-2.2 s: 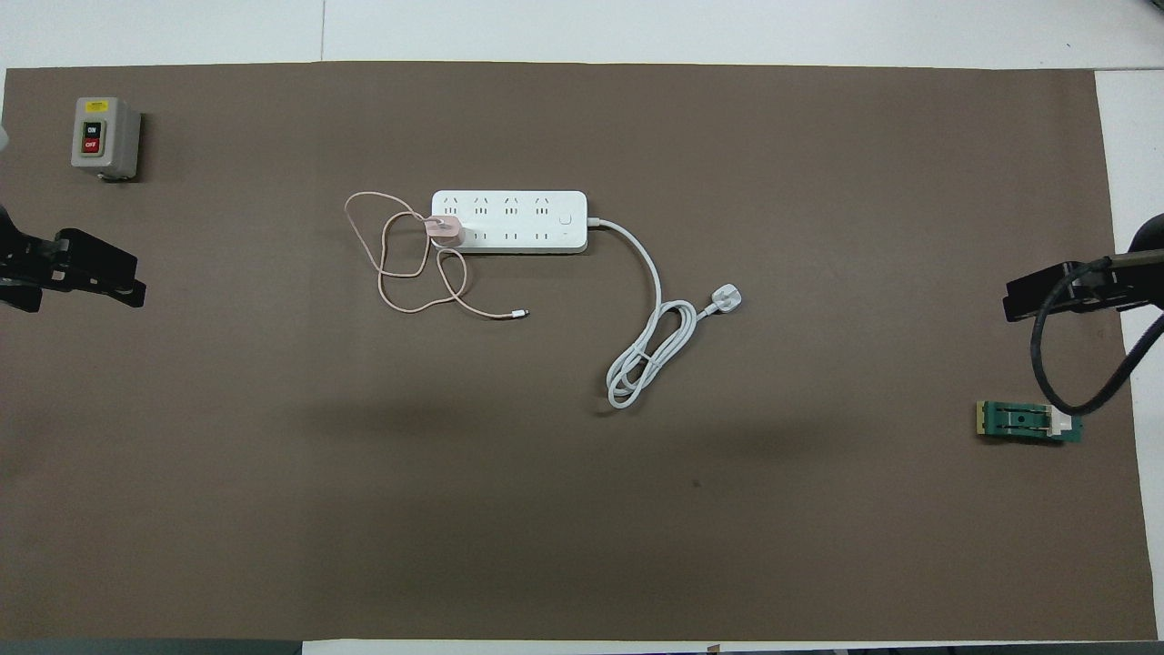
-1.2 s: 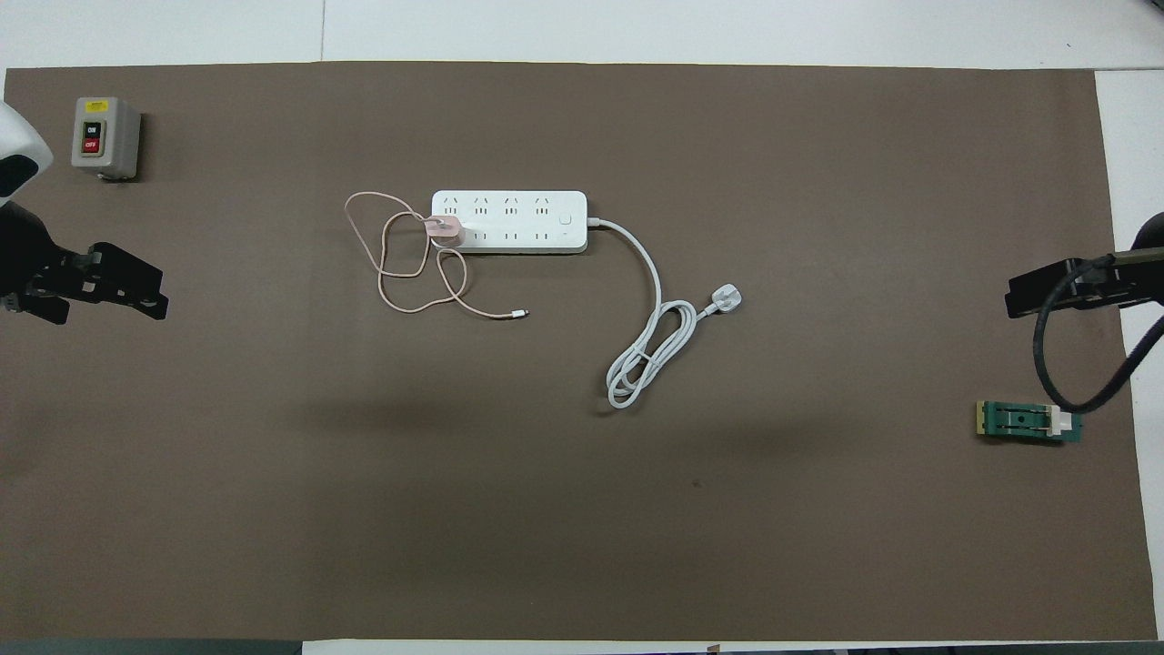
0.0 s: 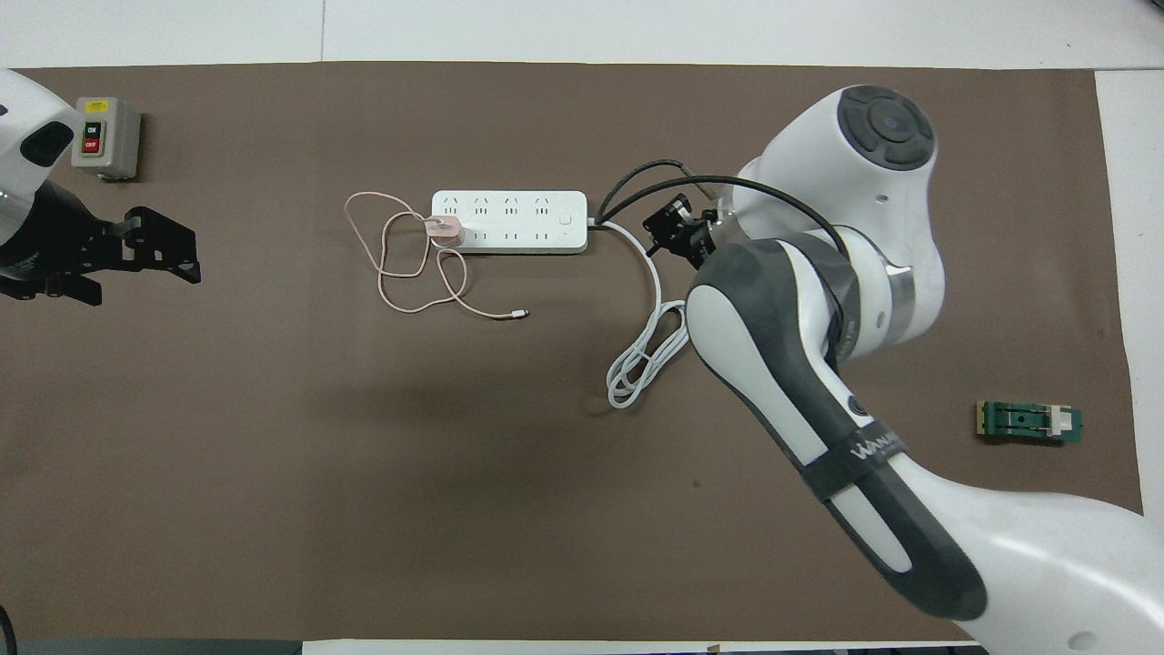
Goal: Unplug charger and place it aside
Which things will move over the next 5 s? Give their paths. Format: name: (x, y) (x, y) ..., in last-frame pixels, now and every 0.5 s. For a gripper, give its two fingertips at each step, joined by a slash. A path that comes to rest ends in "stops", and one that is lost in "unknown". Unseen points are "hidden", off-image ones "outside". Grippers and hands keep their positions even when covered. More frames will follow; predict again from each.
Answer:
pink charger with cable: (442, 227) (442, 227) (442, 227) (442, 227) (442, 227) (442, 227) (442, 227) (442, 227) (442, 227) (442, 226) (396, 205)
robot's left gripper: (188, 273)/(94, 294) (271, 180)/(212, 243) (359, 170)/(342, 243) (411, 196)/(411, 262) (438, 212)/(437, 276) (443, 208)/(444, 272) (442, 214)/(444, 274) (446, 222)/(447, 243) (446, 221)/(447, 243) (445, 220)/(446, 241) (352, 188)/(351, 212)
robot's right gripper: (708, 307)/(658, 253) (583, 292)/(561, 230) (560, 269)/(548, 209) (564, 255)/(552, 194) stops

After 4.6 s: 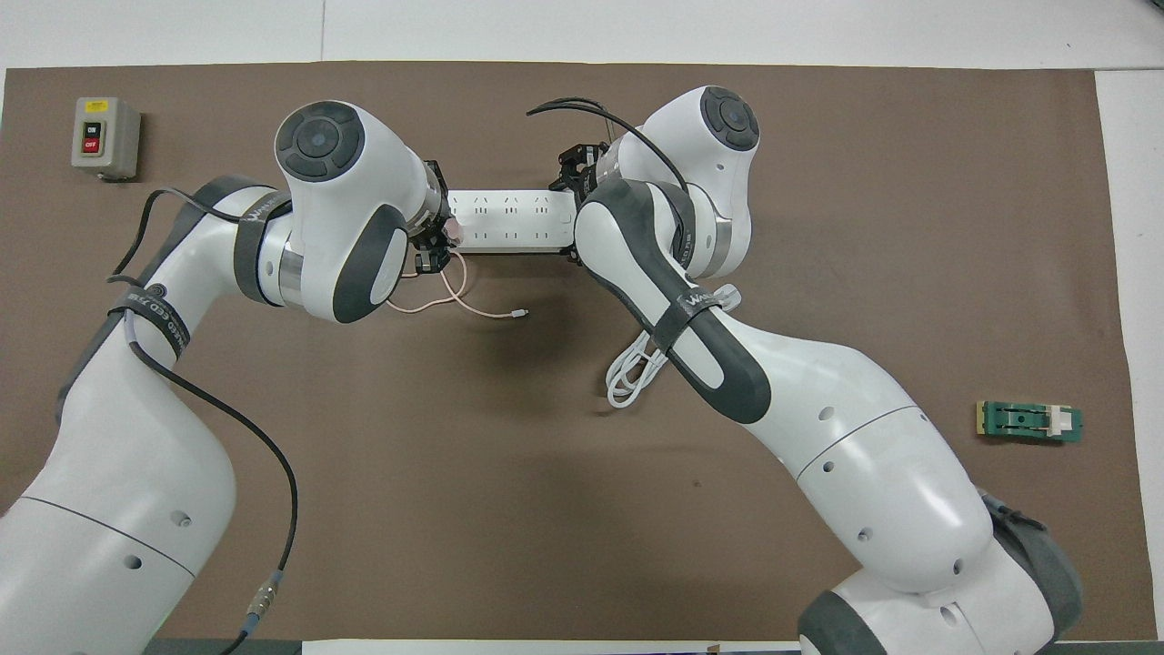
pink charger with cable: (442, 226) (378, 196) (95, 253) (19, 276) (109, 291) (120, 293) (120, 293) hidden hidden hidden (120, 293)
robot's left gripper: (438, 213)/(439, 235) (298, 197)/(294, 221) (92, 245)/(77, 269) (42, 268)/(18, 299) (65, 238)/outside (126, 266)/(36, 302) (159, 298)/(60, 311) (162, 333)/(52, 336) (167, 323)/(61, 323) (167, 319)/(60, 320) (169, 304)/(63, 305)
robot's right gripper: (566, 248)/(556, 191) (566, 248)/(556, 190) (578, 208)/(568, 140) (672, 189)/(649, 112) (861, 183)/(809, 112) (966, 173)/(887, 137) (1115, 201)/(1018, 201) (1160, 299)/(1056, 310) (1150, 307)/(1047, 319) (1140, 306)/(1036, 320) (1131, 308)/(1030, 320)

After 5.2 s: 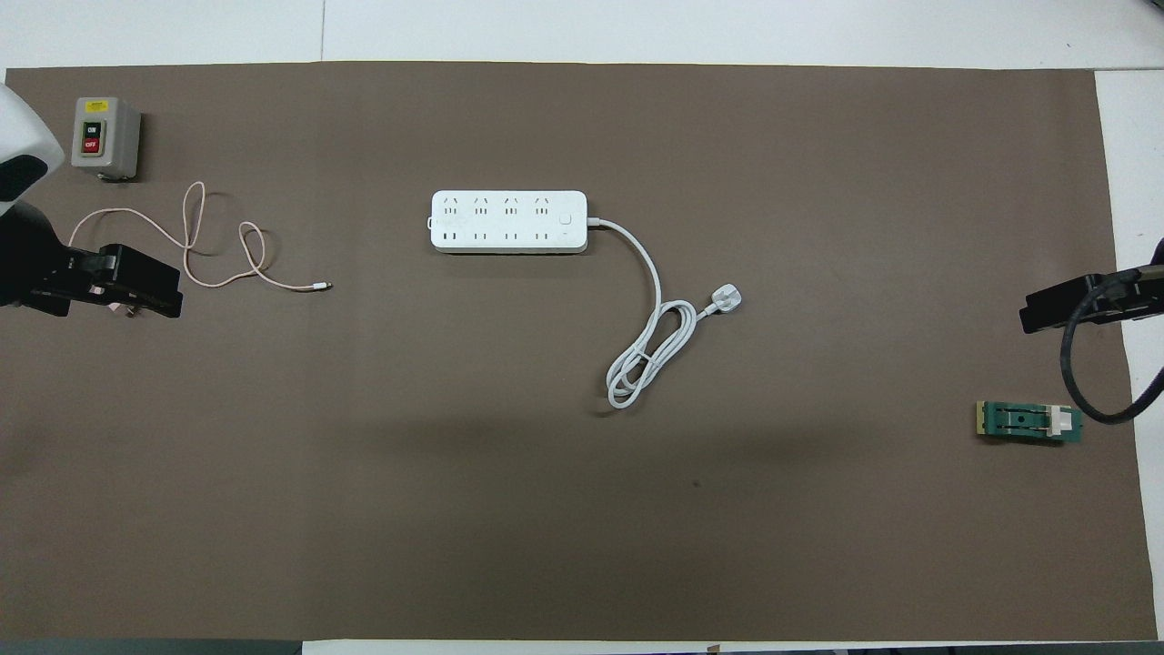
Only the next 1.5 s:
robot's left gripper: (169, 305)/(63, 305) (145, 304)/(39, 309) (134, 306)/(30, 313) (131, 307)/(27, 314)

